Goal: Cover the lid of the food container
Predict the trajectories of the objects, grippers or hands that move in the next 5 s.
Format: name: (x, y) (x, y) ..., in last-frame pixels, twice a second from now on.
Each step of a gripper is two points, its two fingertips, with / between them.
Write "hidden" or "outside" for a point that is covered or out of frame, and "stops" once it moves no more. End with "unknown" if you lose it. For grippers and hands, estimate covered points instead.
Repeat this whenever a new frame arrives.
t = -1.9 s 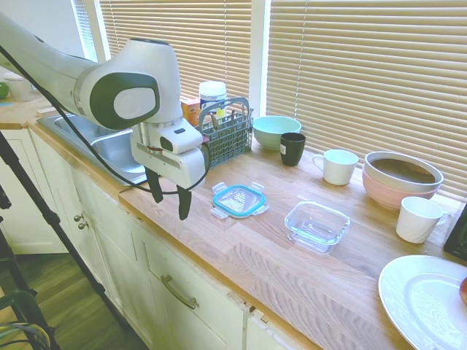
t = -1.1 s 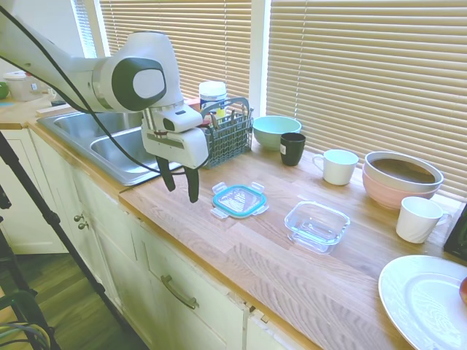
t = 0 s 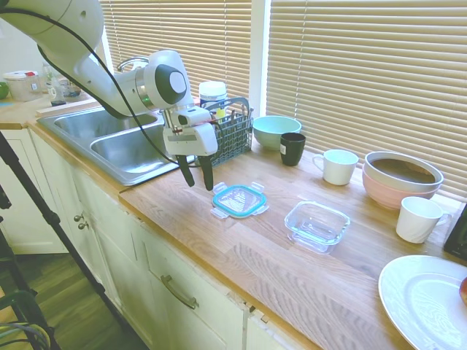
clear lid with teal rim: (239, 201) (239, 201) (239, 201) (240, 201) (242, 202) (247, 204) (252, 207) (253, 209) (249, 206) (240, 200) (231, 189)
gripper: (209, 186)/(193, 183) (223, 186)/(206, 184) (230, 188)/(214, 188) (233, 189)/(217, 189) (236, 188)/(220, 190) (238, 190)/(224, 193) (236, 194)/(229, 196) (233, 197)/(232, 197) (230, 193)/(230, 193) (221, 181)/(221, 181) (215, 164)/(215, 164)

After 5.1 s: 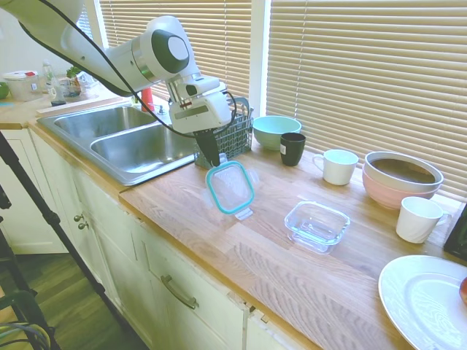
clear lid with teal rim: (230, 187) (219, 174) (219, 167) (229, 166) (247, 173) (264, 180) (281, 187) (288, 181) (292, 182) (292, 184) (296, 182)
gripper: (216, 162)/(216, 162) (214, 148)/(214, 148) (214, 138)/(214, 138) (225, 136)/(225, 136) (246, 144)/(246, 144) (263, 151)/(263, 151) (278, 157)/(278, 157) (292, 152)/(292, 152) (297, 154)/(297, 154) (296, 154)/(296, 154) (302, 153)/(302, 153)

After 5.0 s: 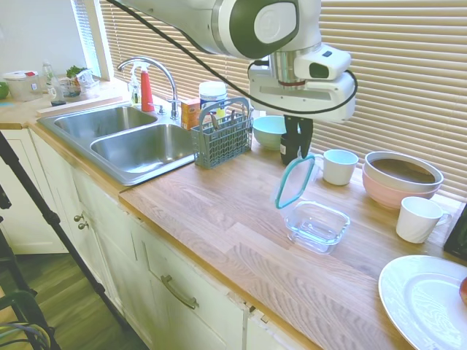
clear lid with teal rim: (296, 182) (302, 191) (303, 202) (308, 208) (314, 211) (308, 211) (304, 207) (303, 202) stops
clear glass food container: (317, 227) (317, 227) (317, 227) (316, 226) (314, 224) (310, 220) (305, 215) (302, 210) stops
gripper: (302, 153)/(302, 153) (314, 165)/(314, 165) (321, 185)/(321, 185) (335, 202)/(335, 202) (347, 210)/(347, 210) (338, 222)/(338, 222) (333, 218)/(333, 218) (328, 218)/(328, 218) (325, 218)/(323, 217) (329, 213)/(319, 204) (318, 183)/(293, 166)

